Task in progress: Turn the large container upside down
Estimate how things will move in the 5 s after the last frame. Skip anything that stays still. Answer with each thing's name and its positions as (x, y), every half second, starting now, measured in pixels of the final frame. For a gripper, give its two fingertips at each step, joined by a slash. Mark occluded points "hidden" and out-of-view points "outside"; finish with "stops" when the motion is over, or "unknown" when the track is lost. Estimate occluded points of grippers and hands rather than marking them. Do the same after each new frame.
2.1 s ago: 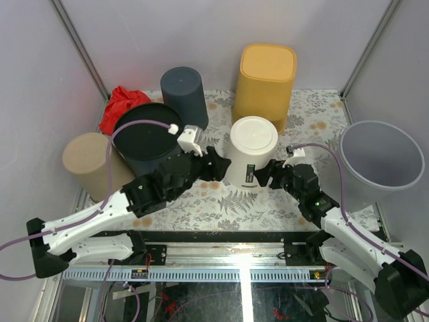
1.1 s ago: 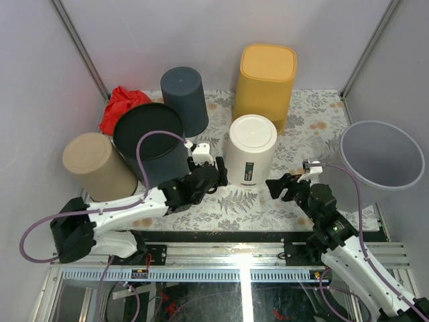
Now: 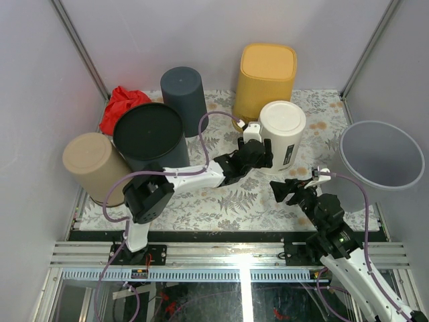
large grey bin: (370, 166) (370, 166) (370, 166) (370, 166) (370, 166) (370, 166) (370, 166) (370, 166) (370, 166) (369, 167) (359, 169)
white bin: (279, 137) (278, 138) (278, 138) (291, 135) (311, 131) (326, 125) stops
robot's left gripper: (253, 151)/(268, 152) (218, 155)/(233, 154) (200, 164)/(215, 162) (197, 165)/(212, 163) (197, 165)/(212, 163) (198, 165)/(213, 164) stops
robot's right gripper: (271, 182)/(285, 179) (260, 185)/(275, 183) (233, 164)/(249, 161) (237, 153)/(255, 150) (264, 138)/(282, 138) (277, 119)/(294, 121) (275, 116)/(292, 119) (303, 123)/(323, 129) (321, 138)/(344, 146) (327, 143)/(348, 151) (336, 150)/(337, 151)

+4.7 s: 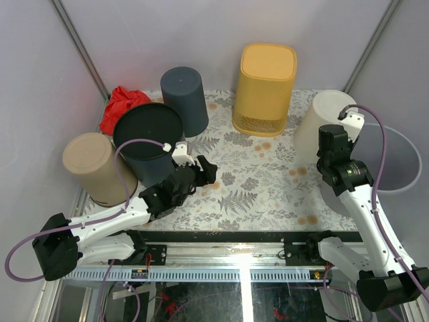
large grey bin: (369, 169) (350, 170) (318, 161) (274, 155) (253, 156) (252, 159) stops
robot's left gripper: (201, 167)/(216, 165) (200, 166)/(215, 165) (196, 166)/(211, 163) (192, 167)/(207, 163) (192, 165)/(206, 162) (199, 165)/(212, 163) stops
robot's right gripper: (331, 146)/(342, 150) (335, 150)/(336, 151) (308, 138)/(309, 139) (280, 131)/(281, 131) (268, 140)/(268, 140) (270, 147)/(277, 151) (278, 148)/(289, 150) (285, 136)/(299, 138) (263, 118)/(279, 117) (278, 142)/(291, 141) (284, 144)/(291, 144)

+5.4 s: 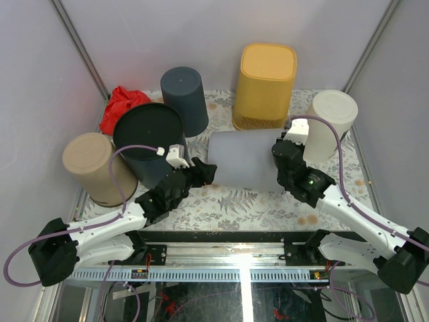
large grey bin: (249, 159) (253, 157) (262, 157) (263, 159) (257, 169) (253, 157) (250, 151) (252, 152) (251, 149) (248, 141) (246, 141)
robot's right gripper: (289, 143)/(292, 143) (292, 142)/(295, 143) (306, 157)/(308, 159) (306, 166)/(309, 168) (301, 182)/(303, 183) (294, 179)/(294, 179) (290, 161)/(298, 162) (278, 127)/(288, 127) (284, 121)/(290, 121) (283, 120)/(289, 121) (283, 120)/(285, 120)

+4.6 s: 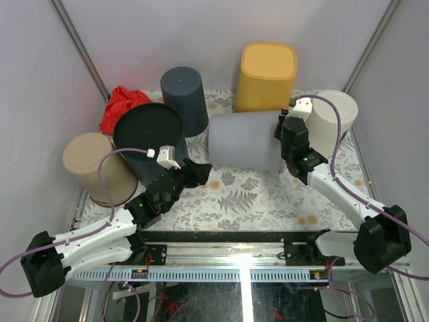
large grey bin: (248, 140) (246, 141) (247, 146) (251, 149) (261, 147) (271, 147) (273, 147) (264, 147) (255, 143) (249, 138) (249, 138)
robot's left gripper: (197, 165)/(211, 164) (197, 165)/(211, 164) (197, 165)/(210, 163) (196, 164)/(208, 162) (196, 164)/(209, 162) (196, 165)/(209, 163) (197, 165)/(210, 163) (197, 165)/(210, 164) (198, 166)/(211, 164) (196, 165)/(209, 163) (203, 154)/(218, 152)
robot's right gripper: (282, 120)/(288, 121) (283, 121)/(285, 121) (284, 134)/(286, 134) (289, 145)/(291, 146) (298, 151)/(300, 152) (309, 163)/(311, 164) (311, 163)/(312, 164) (298, 148)/(301, 149) (288, 137)/(294, 138) (282, 131)/(290, 132) (280, 127)/(289, 129)

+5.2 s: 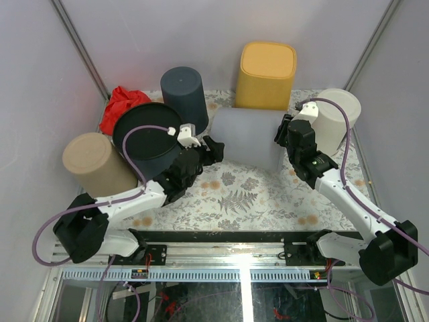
robot's left gripper: (206, 145)/(221, 142) (208, 132)/(223, 128) (208, 127)/(223, 123) (209, 124)/(224, 119) (211, 121)/(226, 116) (211, 135)/(226, 131) (210, 149)/(226, 147) (206, 143)/(222, 139) (208, 135)/(224, 131) (213, 143)/(229, 140) (216, 146)/(232, 143)
robot's right gripper: (280, 127)/(289, 129) (281, 127)/(290, 128) (280, 127)/(289, 129) (283, 126)/(292, 128) (283, 125)/(291, 127) (280, 125)/(288, 127) (277, 129)/(285, 130) (275, 130)/(284, 132) (275, 130)/(284, 131) (284, 128)/(291, 130) (290, 129)/(294, 130)

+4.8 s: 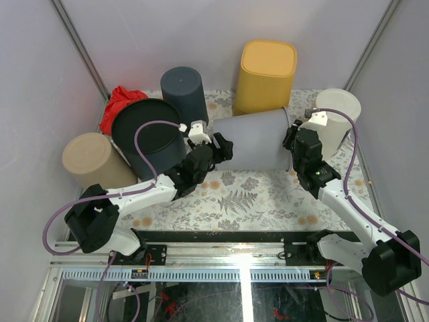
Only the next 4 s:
large grey bin: (253, 140) (253, 142) (241, 147) (229, 152) (229, 156) (237, 161) (235, 161) stops
robot's left gripper: (215, 145)/(231, 142) (216, 145)/(233, 143) (216, 129)/(235, 127) (232, 125)/(252, 125) (236, 128)/(255, 129) (235, 134)/(254, 136) (206, 147)/(224, 149) (194, 148)/(214, 149) (189, 150)/(213, 151)
robot's right gripper: (289, 129)/(294, 130) (290, 129)/(294, 130) (291, 135)/(294, 136) (274, 160)/(276, 161) (269, 164)/(270, 165) (267, 156)/(274, 158) (266, 154)/(287, 159) stops

